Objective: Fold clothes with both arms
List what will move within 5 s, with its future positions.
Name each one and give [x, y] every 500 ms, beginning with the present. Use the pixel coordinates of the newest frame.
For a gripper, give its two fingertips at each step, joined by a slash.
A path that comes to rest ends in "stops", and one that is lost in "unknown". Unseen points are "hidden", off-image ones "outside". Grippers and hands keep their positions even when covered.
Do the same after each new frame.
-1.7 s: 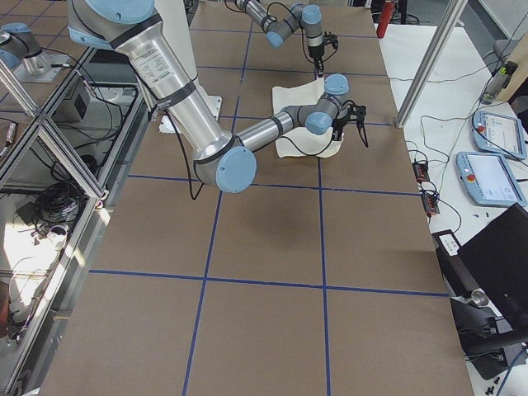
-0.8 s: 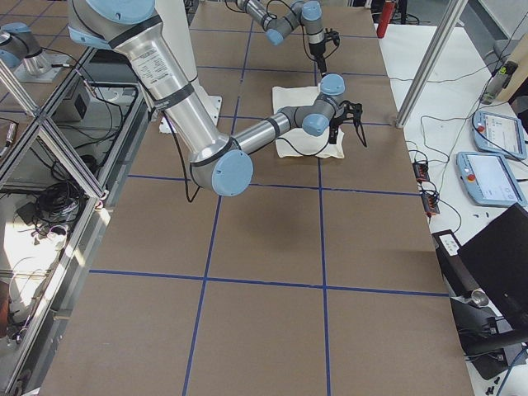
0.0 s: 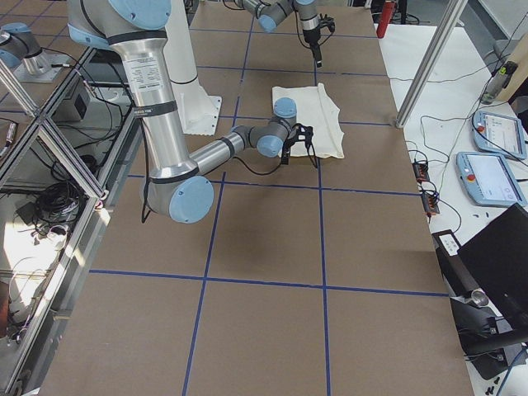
cream folded shirt: [308, 122] [299, 127] [290, 131] [278, 136] [254, 142] [244, 145] stops
robot's left gripper: [315, 58]/[319, 67] [315, 58]/[319, 67] [315, 58]/[319, 67] [314, 57]/[318, 66] [313, 58]/[317, 66] [299, 64]/[303, 73] [263, 86]/[269, 95] [247, 96]/[253, 104] [250, 99]/[255, 106] stops
robot's right gripper: [289, 147]/[287, 163] [285, 151]/[284, 159] [274, 151]/[274, 152] [229, 150]/[229, 150] [189, 150]/[189, 152] [206, 132]/[204, 146] [242, 116]/[239, 136] [251, 116]/[248, 136] stops

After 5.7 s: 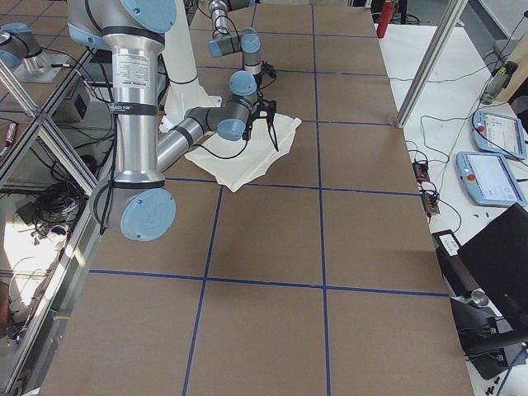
cream folded shirt: [244, 145] [244, 145] [260, 138] [278, 130] [297, 122] stops
robot's left gripper: [255, 104]/[258, 107] [260, 103]/[260, 103] [290, 95]/[290, 96] [319, 96]/[319, 96] [338, 99]/[338, 100] [343, 100]/[343, 100] [340, 92]/[346, 98] [327, 77]/[332, 84] [312, 61]/[316, 69] [307, 61]/[311, 69] [306, 63]/[309, 71]
robot's right gripper: [253, 117]/[249, 137] [253, 118]/[249, 138] [254, 118]/[250, 138] [258, 120]/[254, 139] [261, 121]/[257, 141] [263, 123]/[258, 143] [265, 128]/[261, 147] [268, 126]/[265, 143] [266, 127]/[265, 140] [260, 130]/[259, 141] [256, 132]/[255, 143]

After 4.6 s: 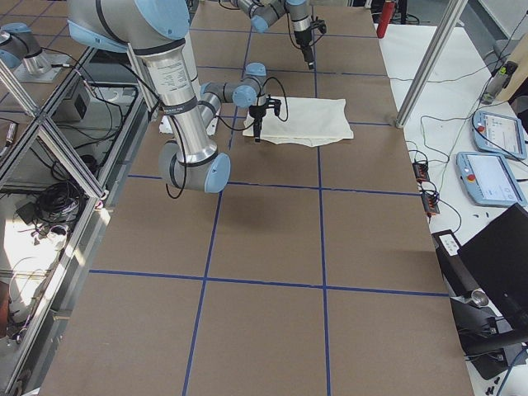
robot's left gripper: [307, 62]/[311, 69] [305, 63]/[309, 71] [302, 67]/[306, 74] [299, 70]/[303, 77] [290, 76]/[295, 83] [263, 89]/[270, 95] [244, 90]/[253, 98] [246, 92]/[254, 100] [248, 94]/[255, 101] stops
robot's right gripper: [259, 130]/[258, 142] [256, 132]/[255, 143] [257, 136]/[257, 147] [262, 143]/[262, 153] [265, 128]/[265, 140] [265, 116]/[265, 129] [264, 113]/[263, 127] stops

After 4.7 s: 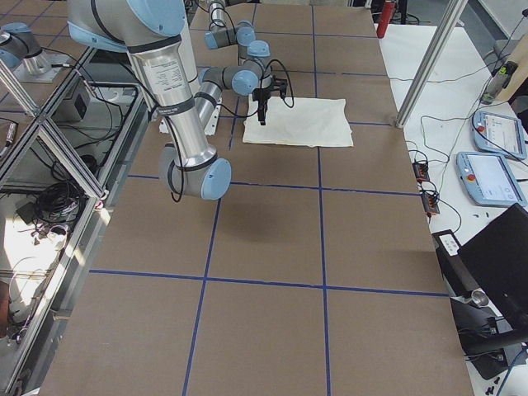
robot's right gripper: [265, 111]/[263, 125] [266, 111]/[264, 125] [263, 110]/[260, 124] [254, 109]/[247, 122] [255, 118]/[246, 130] [253, 124]/[244, 136] [250, 126]/[241, 137] [251, 125]/[243, 137] [252, 127]/[243, 139] stops

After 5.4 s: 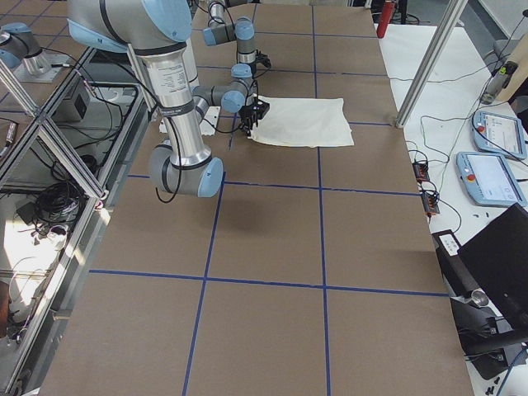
cream folded shirt: [299, 122] [294, 122] [288, 121] [282, 120] [285, 121] [290, 123] [294, 124] [301, 124] [307, 124] stops
robot's left gripper: [250, 97]/[251, 97] [251, 97]/[251, 97] [248, 93]/[248, 93] [236, 86]/[236, 86] [234, 86]/[234, 86] [258, 83]/[259, 83] [284, 87]/[285, 87] [301, 89]/[301, 90] [318, 92]/[318, 92] [329, 83]/[338, 88] [320, 71]/[327, 77]
robot's right gripper: [251, 132]/[248, 137] [251, 132]/[251, 133] [247, 125]/[246, 126] [231, 115]/[231, 116] [234, 113]/[234, 114] [259, 115]/[259, 116] [283, 118]/[283, 118] [306, 121]/[305, 122] [320, 130]/[317, 133] [332, 116]/[323, 130] [328, 117]/[321, 131]

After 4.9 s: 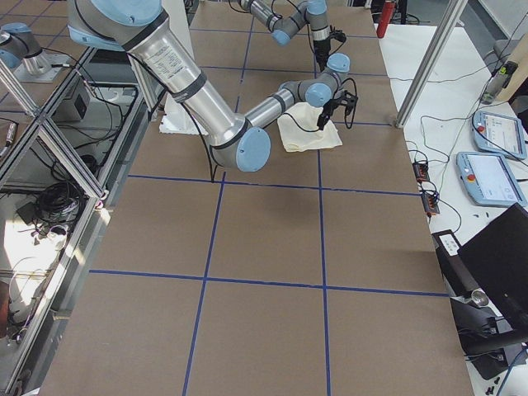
cream folded shirt: [308, 124] [308, 124] [308, 124] [308, 124] [308, 124] [305, 123] [301, 122] [297, 122] stops
robot's left gripper: [324, 74]/[332, 80] [306, 79]/[312, 85] [290, 92]/[297, 95] [288, 96]/[294, 98] [284, 100]/[290, 102] [285, 104]/[291, 106] [279, 108]/[284, 110] [265, 110]/[269, 112] [254, 102]/[257, 103] [267, 83]/[269, 83] [301, 51]/[302, 53]
robot's right gripper: [329, 115]/[321, 129] [327, 126]/[323, 140] [333, 137]/[332, 153] [336, 139]/[335, 155] [336, 140]/[335, 156] [338, 140]/[336, 156] [338, 140]/[337, 156] [339, 140]/[337, 156] [339, 140]/[338, 156] [338, 139]/[337, 155] [339, 155]/[340, 172]

